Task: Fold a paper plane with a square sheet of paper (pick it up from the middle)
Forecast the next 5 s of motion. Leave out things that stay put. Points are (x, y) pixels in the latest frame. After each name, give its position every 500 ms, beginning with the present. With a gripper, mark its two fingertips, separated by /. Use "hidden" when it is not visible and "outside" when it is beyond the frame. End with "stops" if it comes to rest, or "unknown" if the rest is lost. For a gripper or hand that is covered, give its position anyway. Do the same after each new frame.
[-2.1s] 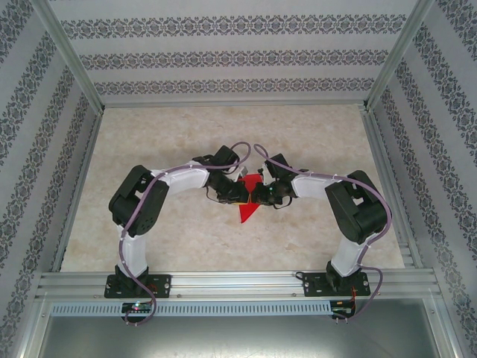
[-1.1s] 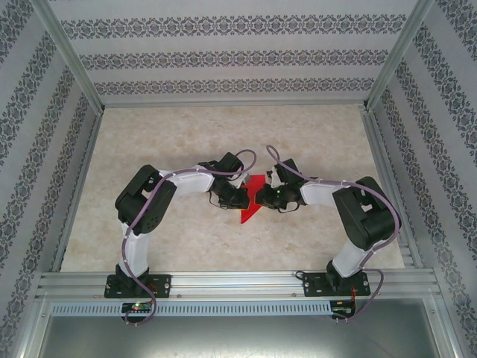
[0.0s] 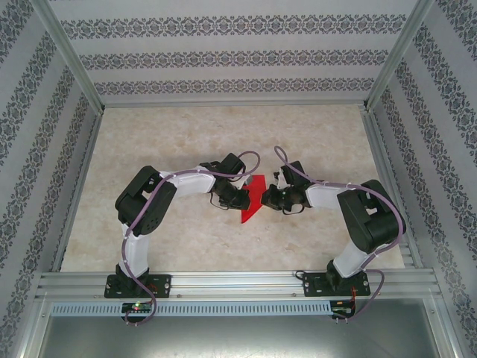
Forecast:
robot's right gripper: (263, 202)/(264, 203) (268, 198)/(269, 199) (262, 201)/(262, 201) (254, 204)/(255, 204) (252, 209)/(253, 210) (250, 213)/(251, 213) (252, 210)/(252, 211) (257, 207)/(257, 207) stops

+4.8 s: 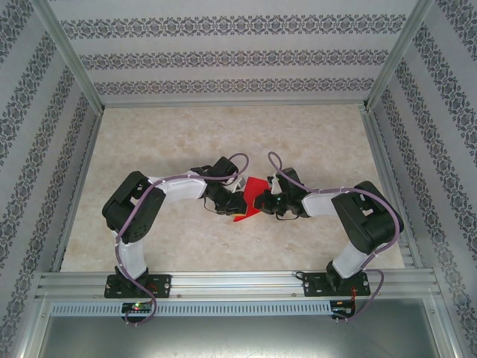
robot's left gripper: (244, 214)/(246, 214) (250, 214)/(252, 214) (247, 217)/(249, 217) (245, 218)/(246, 218) (237, 224)/(239, 224) (232, 228)/(233, 229) (241, 211)/(244, 212) (247, 207)/(251, 207) (245, 209)/(250, 209) stops
robot's right gripper: (254, 206)/(254, 206) (254, 206)/(254, 206) (255, 206)/(255, 206) (255, 207)/(255, 207) (256, 208)/(256, 208) (256, 208)/(256, 208) (257, 211)/(258, 211) (267, 197)/(270, 198) (271, 197)/(277, 200) (269, 204)/(277, 208) (264, 205)/(270, 209)

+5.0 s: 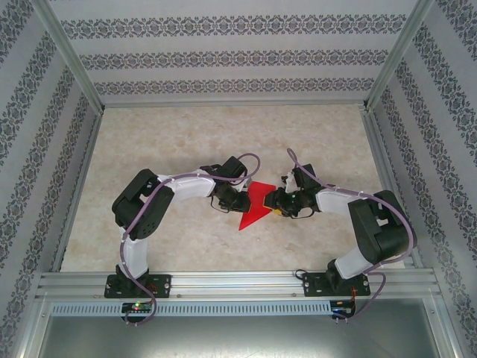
robot's right gripper: (264, 205)/(270, 209) (262, 209)/(265, 211) (267, 211)/(267, 211) (267, 209)/(267, 210) (266, 209)/(267, 210) (262, 207)/(263, 208) (258, 202)/(259, 202) (255, 204)/(256, 205) (251, 203)/(252, 204) stops

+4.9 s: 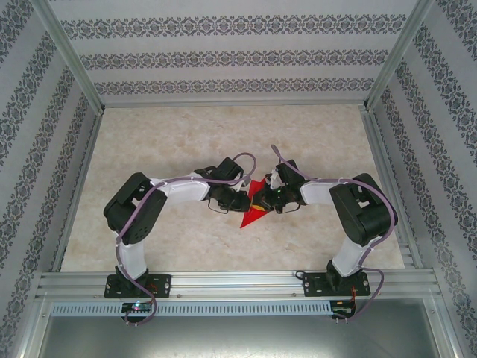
robot's right gripper: (251, 205)/(252, 205) (251, 205)/(252, 206) (251, 205)/(252, 205) (251, 205)/(252, 205) (250, 203)/(253, 205) (253, 197)/(258, 200) (253, 197)/(259, 201) (256, 193)/(262, 197) (251, 198)/(255, 200) stops

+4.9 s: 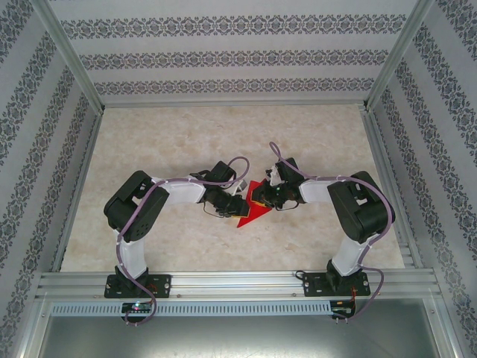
robot's left gripper: (243, 216)/(248, 216) (240, 217)/(245, 217) (240, 217)/(244, 217) (241, 217)/(243, 217) (242, 217)/(243, 217) (245, 217)/(246, 217) (249, 214)/(250, 214) (249, 213)/(251, 213) (249, 215)/(252, 214) (249, 214)/(255, 213) (243, 206)/(246, 206)
robot's right gripper: (251, 199)/(254, 201) (251, 200)/(253, 201) (251, 200)/(253, 201) (251, 198)/(254, 200) (251, 196)/(254, 198) (253, 196)/(258, 199) (260, 201)/(265, 204) (261, 207)/(265, 210) (259, 199)/(264, 203) (259, 199)/(263, 202) (262, 203)/(263, 204)

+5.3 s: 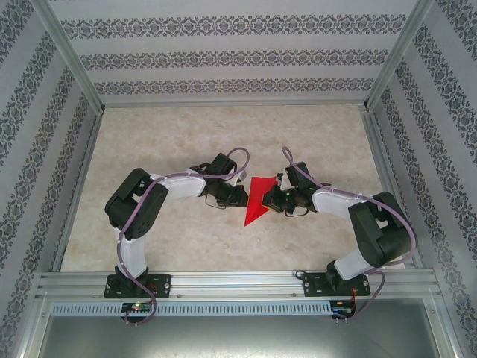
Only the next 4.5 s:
robot's right gripper: (262, 204)/(263, 204) (263, 204)/(263, 204) (263, 205)/(263, 205) (259, 201)/(259, 201) (255, 200)/(255, 200) (253, 201)/(253, 201) stops

